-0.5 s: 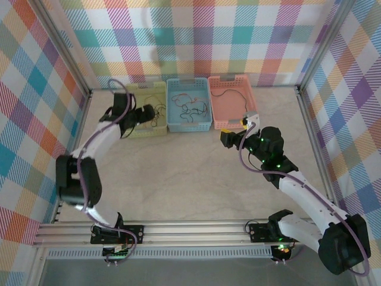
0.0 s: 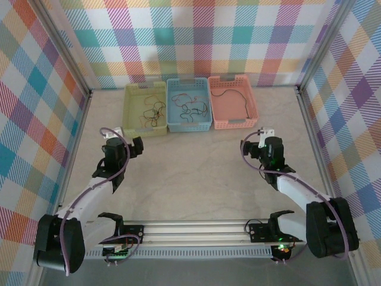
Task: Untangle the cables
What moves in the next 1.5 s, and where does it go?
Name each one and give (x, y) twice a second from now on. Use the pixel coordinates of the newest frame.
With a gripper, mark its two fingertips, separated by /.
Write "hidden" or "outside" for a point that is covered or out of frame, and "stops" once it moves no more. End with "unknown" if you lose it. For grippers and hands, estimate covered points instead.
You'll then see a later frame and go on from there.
robot's left gripper: (113, 141)/(135, 137) (119, 142)/(139, 141) (123, 141)/(143, 141) (123, 141)/(143, 141)
robot's right gripper: (246, 139)/(267, 138) (254, 138)/(274, 139) stops

